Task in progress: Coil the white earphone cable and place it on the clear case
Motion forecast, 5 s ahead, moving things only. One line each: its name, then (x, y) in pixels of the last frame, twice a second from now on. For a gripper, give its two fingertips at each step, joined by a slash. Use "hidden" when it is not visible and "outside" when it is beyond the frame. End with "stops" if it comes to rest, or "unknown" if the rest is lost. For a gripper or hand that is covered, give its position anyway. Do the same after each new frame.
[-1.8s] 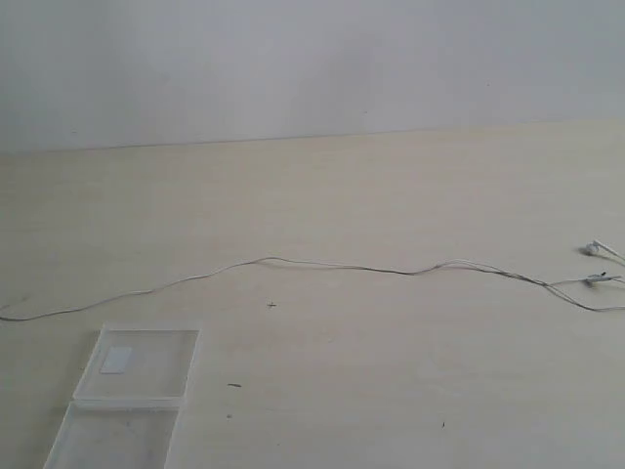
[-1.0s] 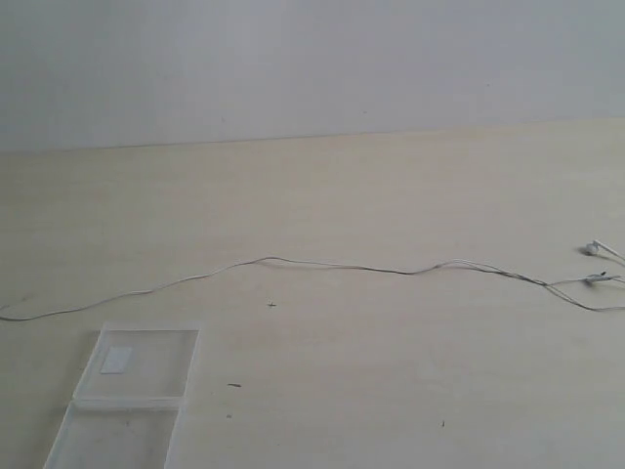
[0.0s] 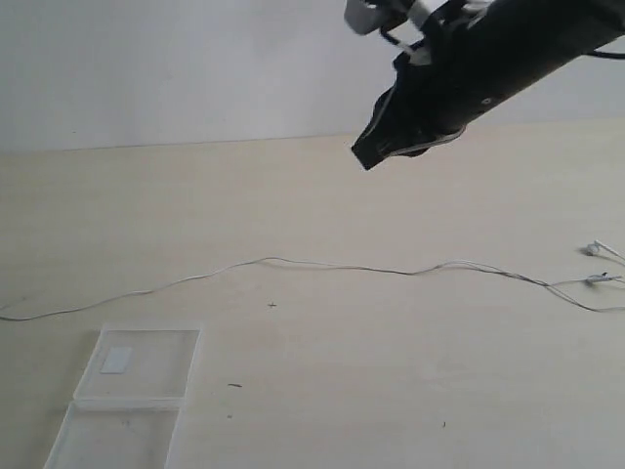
white earphone cable: (342, 267) (342, 267) (342, 267) (342, 267) (342, 266) (342, 264) (352, 207) (336, 169) (329, 150) (353, 160) (370, 168)
robot's right gripper: (362, 155)/(367, 152) (275, 243)/(298, 221) (254, 261)/(275, 240) (262, 270)/(281, 246) (277, 263)/(285, 250) (283, 261)/(283, 260) (271, 90)/(272, 90) outside outside stops

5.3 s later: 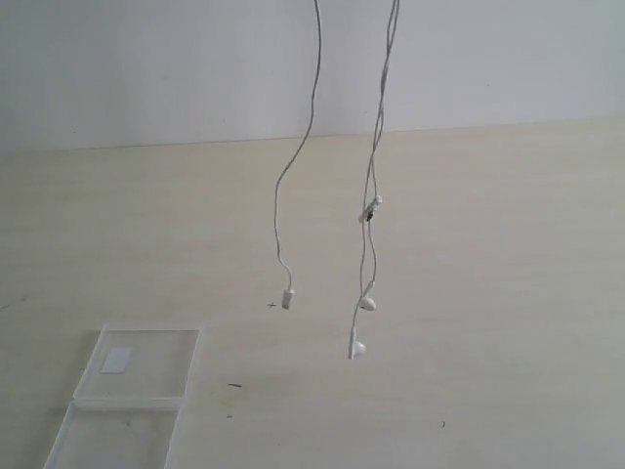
white earphone cable: (347, 171) (356, 177) (365, 183) (359, 177) (351, 171) (367, 191) (350, 191) (333, 191) (271, 187) (277, 190) (282, 195)
robot's left gripper: outside outside outside outside outside (251, 71)/(286, 90) (264, 74)/(299, 106) (280, 77)/(312, 118) (297, 57)/(331, 95) (293, 46)/(329, 81) (292, 45)/(328, 79)

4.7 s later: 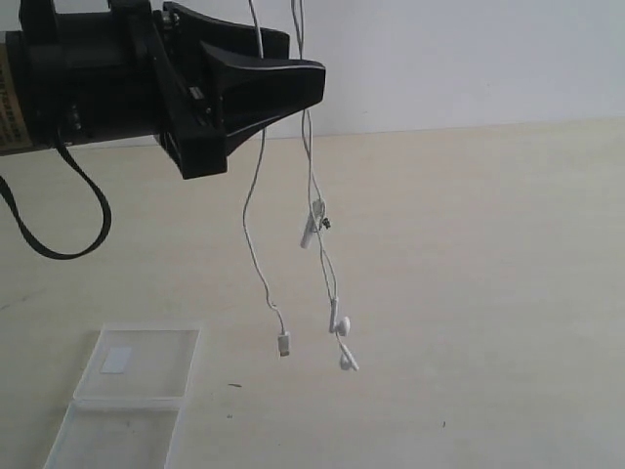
white earphone cable: (298, 195) (272, 195) (253, 192) (274, 187) (265, 174) (248, 167) (240, 143) (251, 117) (236, 132) (185, 160) (143, 163)
robot's left gripper: (293, 47)/(329, 82) (300, 55)/(336, 84) (309, 92)/(314, 97) (298, 104)/(302, 108) (293, 102)/(294, 103) (264, 84)/(265, 85) (235, 61)/(237, 62) (200, 29)/(202, 30) (197, 24)/(199, 25) (197, 23)/(199, 24) (159, 8)/(161, 8)
robot's right gripper: outside outside outside outside outside outside outside outside (400, 100)/(411, 96) (377, 185)/(417, 161) (320, 149)/(368, 122)

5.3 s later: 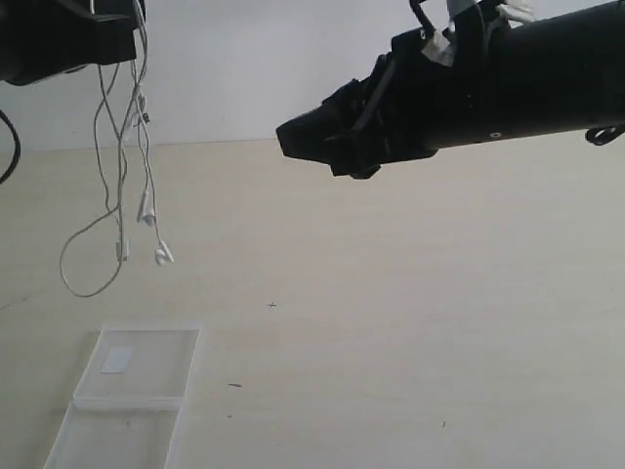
white earphone cable: (122, 161) (142, 164) (143, 166) (139, 169) (138, 172) (141, 173) (145, 172) (134, 168) (146, 168) (153, 164) (150, 157)
robot's left gripper: (140, 6)/(142, 7) (119, 16)/(120, 16) (115, 10)/(116, 10) (119, 8)/(121, 8) (125, 6)/(126, 5) (120, 9)/(121, 8) (119, 9)/(121, 9) (119, 9)/(121, 9) (123, 8)/(125, 8) (125, 8)/(127, 7) (104, 12)/(105, 12)
robot's right gripper: (273, 141)/(318, 114) (220, 159)/(256, 136) (172, 190)/(213, 142) (141, 213)/(185, 154) (109, 183)/(156, 135) (163, 182)/(215, 139) (144, 188)/(196, 142) (108, 172)/(166, 144) (75, 205)/(134, 162) (92, 192)/(134, 164) (128, 196)/(130, 195)

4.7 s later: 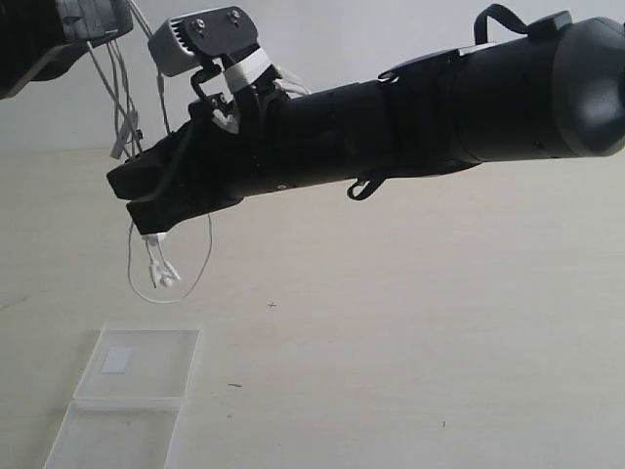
white earphone cable: (152, 161) (149, 153) (138, 173) (128, 163) (157, 181) (190, 218) (148, 241) (136, 225) (132, 193) (129, 159) (123, 131)
robot's left gripper: (125, 8)/(127, 7) (45, 23)/(47, 23) outside outside outside/(43, 163) outside (69, 82)/(70, 83) (96, 129)/(96, 130) (104, 147)/(105, 148) (105, 150)/(105, 151) (106, 152)/(107, 152)
robot's right gripper: (110, 185)/(128, 173) (145, 187)/(147, 186) (140, 187)/(141, 186) (143, 164)/(144, 163) (154, 160)/(155, 159) (162, 213)/(163, 212) (114, 227)/(115, 225) (113, 184)/(115, 183) (108, 146)/(110, 144) (99, 91)/(101, 90) (93, 55)/(95, 54)

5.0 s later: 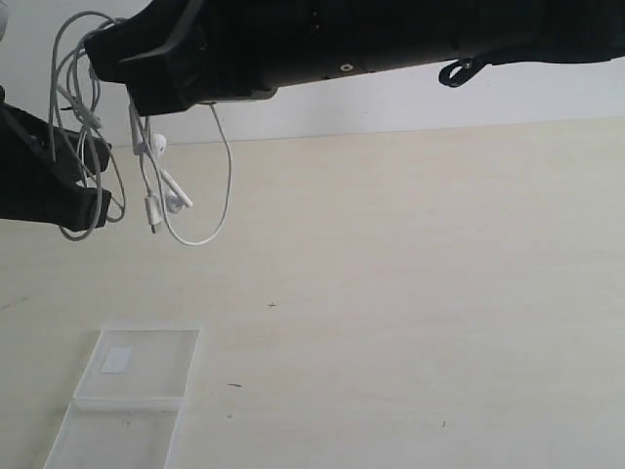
white earphone cable: (123, 132) (115, 119) (111, 108) (120, 102) (129, 96) (128, 95) (154, 86) (186, 208) (171, 399) (159, 432) (142, 451)
robot's left gripper: (106, 152)/(107, 152) (108, 147)/(109, 147) (115, 123)/(116, 124) (88, 122)/(139, 136) (22, 124)/(94, 127) (16, 133)/(92, 120) (2, 169)/(81, 159) outside outside outside outside
robot's right gripper: (93, 56)/(94, 55) (82, 19)/(84, 18) outside outside outside outside outside (163, 147)/(165, 146) (131, 365)/(133, 364) (104, 411)/(106, 410) (114, 453)/(115, 453)

